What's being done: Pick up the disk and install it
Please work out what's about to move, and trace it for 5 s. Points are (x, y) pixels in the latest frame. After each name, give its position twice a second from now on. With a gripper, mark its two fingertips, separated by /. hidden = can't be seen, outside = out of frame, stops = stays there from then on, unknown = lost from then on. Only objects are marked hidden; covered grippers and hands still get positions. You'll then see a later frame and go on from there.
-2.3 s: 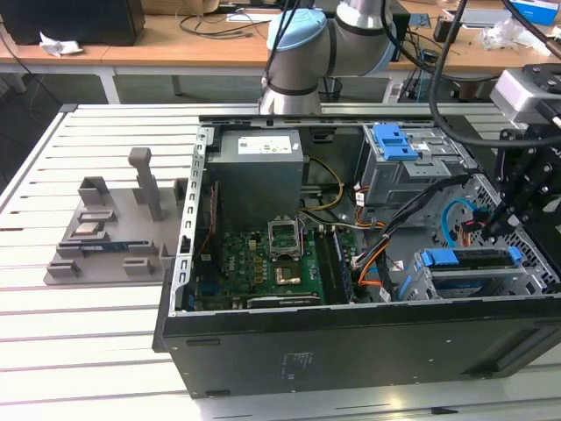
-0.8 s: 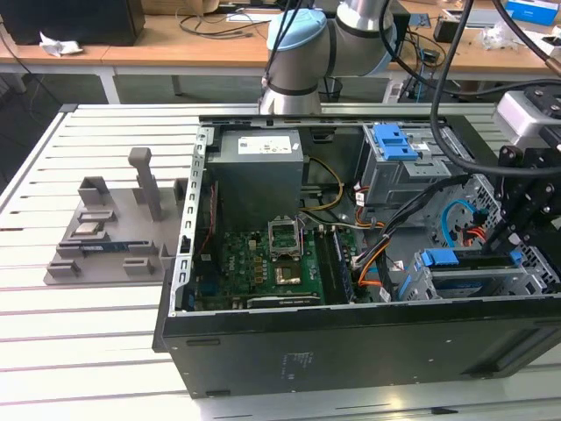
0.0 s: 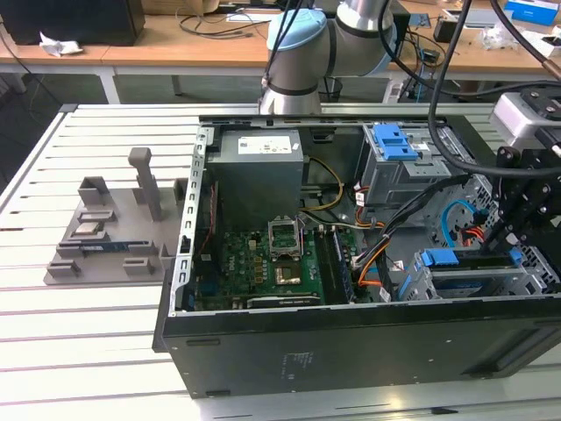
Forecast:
black two-finger gripper: (482, 246)/(487, 253) (480, 246)/(485, 254) (481, 243)/(487, 251) (488, 234)/(495, 242) (491, 229)/(499, 237) (493, 225)/(501, 232) (496, 221)/(503, 228) (498, 217)/(505, 224) (498, 212)/(511, 227) (491, 209)/(505, 227) (479, 209)/(491, 225)

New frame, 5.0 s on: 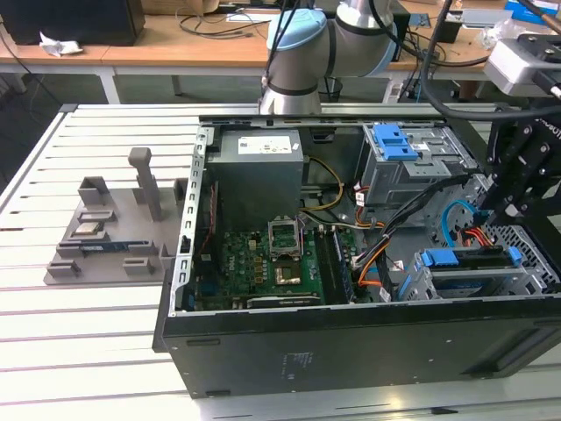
blue SATA data cable: (461, 218) (461, 219) (460, 221) (460, 223) (460, 225) (459, 228) stops
black two-finger gripper: (479, 209)/(491, 225) (476, 215)/(485, 227) (474, 220)/(481, 229) (474, 225)/(480, 233) (474, 230)/(479, 237) (471, 237)/(476, 245) (470, 242)/(475, 249) (469, 244)/(474, 251) (470, 244)/(475, 253) (472, 243)/(478, 252) (474, 242)/(480, 252)

